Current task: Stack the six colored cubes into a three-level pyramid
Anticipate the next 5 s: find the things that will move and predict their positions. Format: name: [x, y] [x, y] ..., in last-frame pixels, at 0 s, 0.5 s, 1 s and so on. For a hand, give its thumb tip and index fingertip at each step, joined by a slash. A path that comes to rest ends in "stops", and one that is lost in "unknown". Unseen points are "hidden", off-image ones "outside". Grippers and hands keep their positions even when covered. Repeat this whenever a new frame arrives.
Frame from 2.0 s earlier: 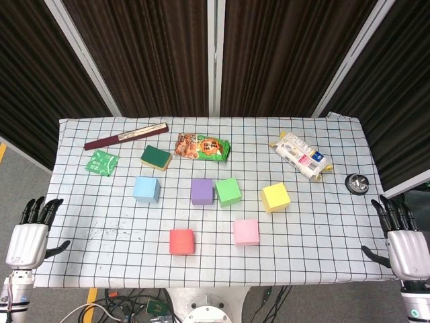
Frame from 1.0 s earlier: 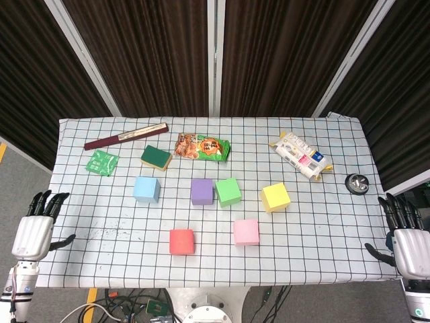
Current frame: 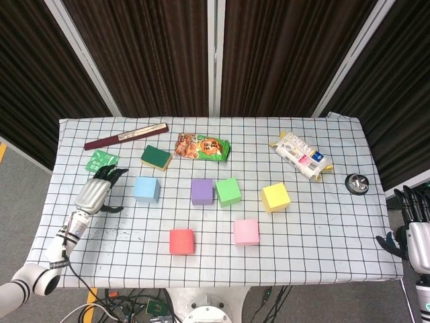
light blue cube: [146, 190] [146, 190] [146, 190] [155, 191] [166, 192] [178, 194] [181, 193] [183, 192] stops
left robot hand: [124, 208]/[128, 170] [137, 204]/[142, 166] [140, 201]/[141, 176] [151, 202]/[149, 179] [162, 203]/[159, 179] [175, 205]/[171, 181] [178, 203]/[175, 180] [180, 202]/[176, 179] stops

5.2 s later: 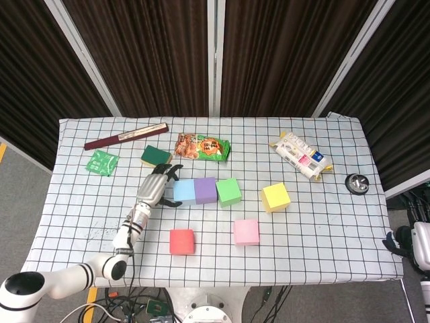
left robot hand: [182, 203]/[178, 180] [182, 204]/[181, 177] [171, 204]/[172, 167] [128, 202]/[125, 161] [100, 219]/[93, 178] [88, 234]/[80, 193] [82, 237]/[73, 195] [80, 237]/[69, 196] [78, 236]/[67, 195] stops
right robot hand: [383, 241]/[401, 195] [382, 241]/[399, 195] [371, 234]/[382, 188] [328, 212]/[323, 166] [272, 210]/[250, 171] [248, 213]/[226, 177] [239, 209]/[219, 173] [233, 205]/[216, 169] [233, 203]/[217, 167] [236, 200]/[220, 163] [235, 196]/[221, 159]

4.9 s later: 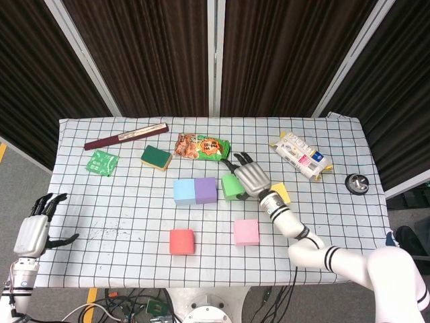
green cube: [233, 186] [230, 187] [227, 187] [225, 188] stops
right robot hand: [236, 196]/[221, 159] [232, 196]/[219, 159] [229, 197]/[217, 160] [227, 197]/[214, 160] [227, 198]/[214, 160] stops

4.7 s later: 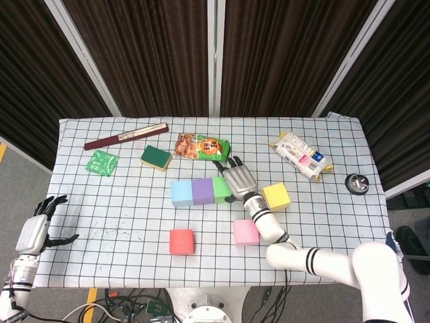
right robot hand: [225, 199]/[212, 161] [224, 200]/[211, 161] [223, 200]/[210, 162] [223, 201]/[209, 164] [225, 201]/[211, 162] [240, 188]/[231, 149] [234, 184]/[226, 148] [230, 186]/[221, 151] [228, 188]/[219, 153] [230, 190]/[222, 154] [229, 198]/[218, 160]

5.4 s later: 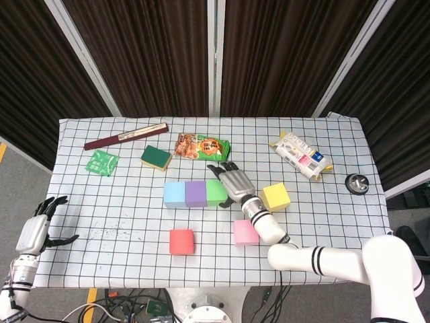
right robot hand: [219, 205]/[207, 166] [218, 203]/[206, 167] [219, 202]/[208, 166] [219, 202]/[208, 166] [218, 202]/[207, 166] [218, 202]/[207, 166] [217, 202]/[206, 167] [217, 203]/[206, 167] [225, 197]/[217, 160] [233, 192]/[228, 155] [231, 193]/[227, 158]

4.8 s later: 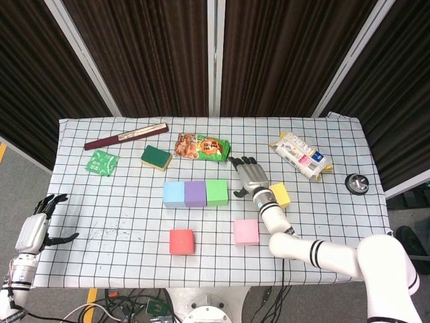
left robot hand: [79, 233]/[67, 194] [80, 233]/[69, 194] [80, 233]/[69, 194] [80, 233]/[69, 194] [83, 232]/[72, 192] [87, 232]/[77, 192] [99, 239]/[92, 198] [128, 250]/[127, 208] [152, 255]/[154, 214] [165, 254]/[165, 217] [172, 255]/[172, 222]
right robot hand: [233, 192]/[228, 157] [228, 193]/[224, 158] [228, 195]/[222, 160] [229, 194]/[223, 158] [236, 196]/[229, 157] [247, 232]/[232, 189] [254, 246]/[238, 200] [259, 245]/[245, 199] [265, 247]/[253, 200] [271, 248]/[260, 201] [275, 247]/[265, 200]

